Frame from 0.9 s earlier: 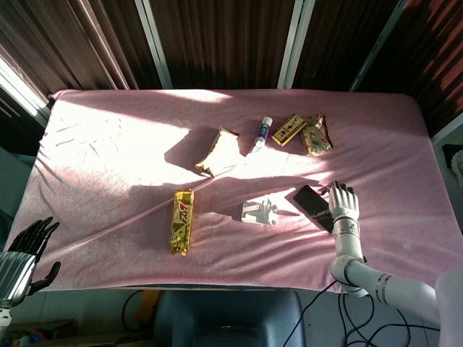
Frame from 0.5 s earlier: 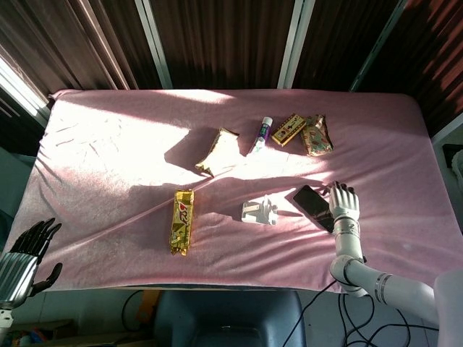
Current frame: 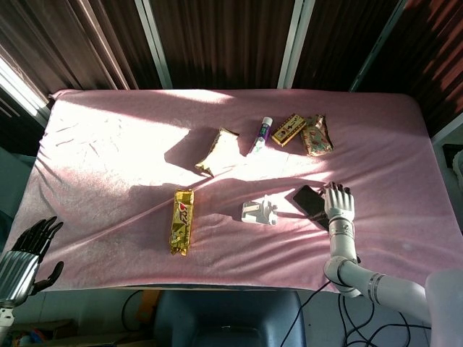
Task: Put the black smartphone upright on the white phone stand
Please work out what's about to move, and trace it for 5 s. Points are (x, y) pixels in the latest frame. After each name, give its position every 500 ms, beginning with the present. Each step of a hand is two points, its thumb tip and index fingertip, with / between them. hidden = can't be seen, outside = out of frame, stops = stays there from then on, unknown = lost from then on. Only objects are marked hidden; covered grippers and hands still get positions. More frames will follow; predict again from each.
black smartphone: (316, 209) (311, 209) (304, 209) (298, 207) (285, 203) (266, 205) (256, 206) (257, 205) (254, 202) (251, 204) (258, 211)
white phone stand: (260, 212) (260, 212) (260, 212) (260, 212) (260, 212) (259, 212) (255, 211) (250, 213) (250, 213) (249, 215) (256, 217)
right hand: (309, 219)/(319, 194) (303, 219)/(314, 195) (296, 219)/(307, 195) (290, 216)/(302, 192) (279, 215)/(287, 187) (260, 219)/(264, 190) (253, 220)/(255, 192) (254, 222)/(255, 192) (251, 216)/(253, 189) (248, 217)/(249, 190) (255, 218)/(256, 193)

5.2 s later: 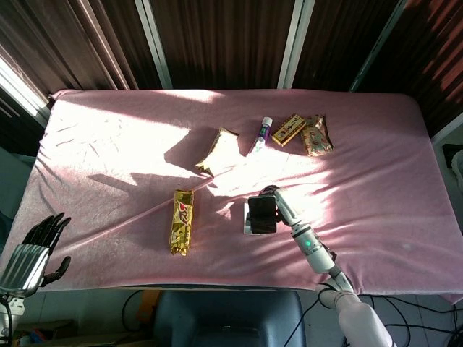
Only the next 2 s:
right hand: (259, 219)/(260, 194) (263, 219)/(260, 194) (266, 219)/(258, 192) (271, 220)/(264, 184) (277, 223)/(282, 172)

